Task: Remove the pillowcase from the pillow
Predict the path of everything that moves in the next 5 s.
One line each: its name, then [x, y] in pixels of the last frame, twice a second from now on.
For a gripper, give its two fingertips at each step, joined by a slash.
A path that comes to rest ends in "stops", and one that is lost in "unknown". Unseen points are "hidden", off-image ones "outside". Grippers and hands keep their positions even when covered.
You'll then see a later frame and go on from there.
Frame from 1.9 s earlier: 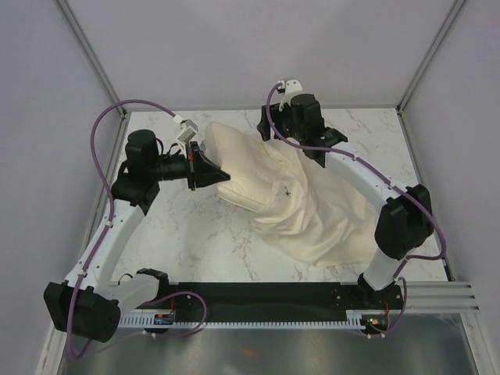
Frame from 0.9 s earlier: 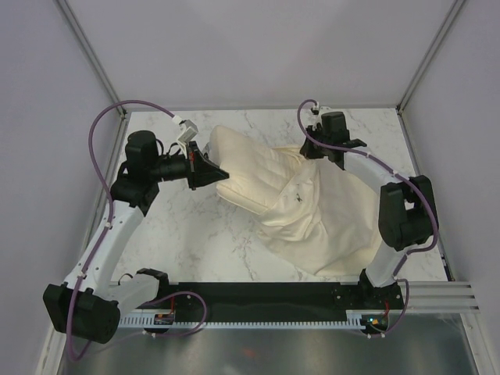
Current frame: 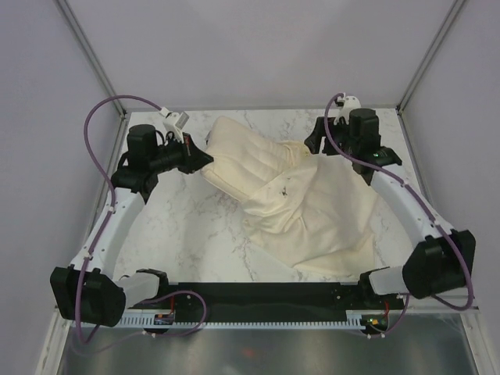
cream quilted pillow: [260, 173] [252, 170] [246, 166] [234, 166] [231, 172] [234, 179] [236, 181] [236, 181] [238, 180] stops
cream fabric pillowcase: [312, 211] [302, 211] [295, 211] [290, 199] [289, 199] [287, 198] [286, 198] [286, 198] [290, 197] stops
robot's left gripper: [212, 157]/[212, 157] [201, 153]/[201, 153] [197, 152]/[197, 152] [178, 151]/[178, 151] [173, 152]/[175, 152] [180, 145]/[207, 145] [198, 171]/[223, 173] [217, 175]/[217, 175] [201, 163]/[201, 163] [224, 174]/[240, 179] [220, 183]/[242, 191]
robot's right gripper: [307, 142]/[325, 140] [290, 198]/[307, 194] [290, 201]/[290, 201] [315, 180]/[315, 180] [317, 194]/[317, 194] [311, 196]/[311, 196] [310, 196]/[310, 196] [312, 193]/[312, 193] [329, 190]/[329, 190] [310, 195]/[332, 192] [285, 233]/[306, 227]

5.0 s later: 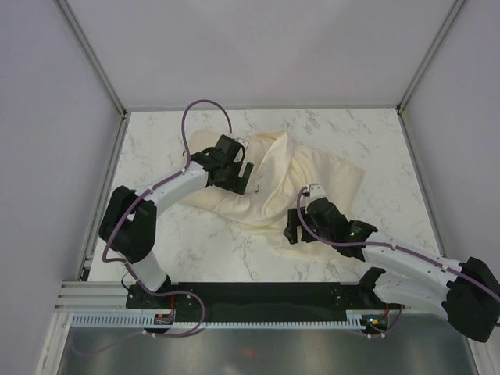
cream quilted pillow: [241, 180] [242, 180] [245, 180] [249, 180] [249, 180] [249, 180] [247, 180] [250, 181] [275, 188] stops
cream fabric pillowcase: [291, 195] [291, 195] [295, 192] [299, 192] [299, 192] [299, 192] [297, 191] [299, 186] [319, 180] stops
robot's left gripper: [220, 182]/[242, 190] [218, 180]/[241, 187] [214, 176]/[238, 179] [218, 174]/[240, 174] [217, 171]/[238, 170] [208, 171]/[232, 171] [221, 170]/[221, 170] [204, 166]/[204, 166] [181, 160]/[181, 160] [208, 173]/[227, 174] [219, 185]/[238, 186]
robot's right gripper: [285, 233]/[305, 227] [293, 228]/[293, 228] [307, 224]/[307, 224] [314, 227]/[314, 227] [314, 227]/[314, 227] [313, 227]/[313, 227] [312, 227]/[312, 227] [317, 202]/[317, 202] [356, 194]/[356, 194] [353, 198]/[353, 198] [350, 196]/[350, 196]

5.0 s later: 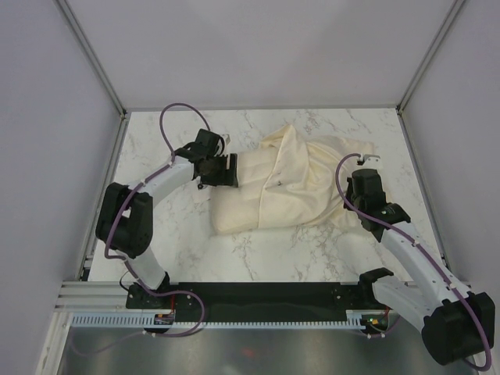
cream quilted pillow: [277, 188] [271, 183] [239, 180] [223, 189] [236, 187] [243, 187] [244, 187] [240, 190] [235, 192] [240, 199] [240, 202]
cream fabric pillowcase: [320, 180] [309, 177] [301, 179] [315, 191] [326, 184] [331, 185] [332, 182] [335, 190] [339, 195] [345, 196] [345, 200]
robot's left gripper: [220, 185]/[238, 186] [224, 179]/[224, 179] [192, 168]/[192, 168] [174, 167]/[174, 167] [190, 169]/[190, 169] [197, 170]/[197, 170] [200, 172]/[200, 172] [195, 172]/[195, 172] [190, 171]/[192, 171] [228, 170]/[251, 181] [261, 210]/[278, 227]
robot's right gripper: [350, 196]/[350, 196] [348, 196]/[348, 196] [359, 185]/[359, 185] [364, 188]/[371, 190] [336, 174]/[358, 176] [292, 147]/[312, 144] [280, 156]/[289, 155] [294, 155]/[294, 155] [309, 165]/[309, 165] [306, 173]/[306, 173] [303, 176]/[303, 176]

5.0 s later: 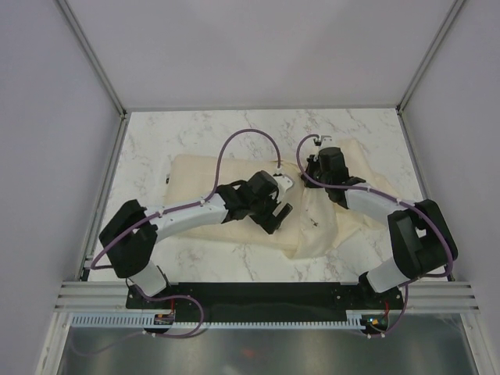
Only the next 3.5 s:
cream quilted pillow: [240, 202] [241, 204] [238, 196] [218, 169] [190, 168] [179, 171] stops
cream fabric pillowcase: [345, 200] [346, 201] [343, 207] [327, 206] [333, 205] [348, 206] stops
robot's left gripper: [261, 209]/[278, 226] [272, 218]/[272, 218] [262, 211]/[262, 211] [227, 185]/[227, 185] [204, 176]/[204, 176] [194, 173]/[204, 175] [178, 153]/[206, 156] [167, 144]/[196, 146]
robot's right gripper: [303, 176]/[303, 176] [304, 176]/[304, 176] [317, 175]/[317, 175] [339, 176]/[339, 176] [361, 180]/[361, 180] [379, 181]/[381, 182] [355, 163]/[379, 168] [348, 166]/[372, 167]

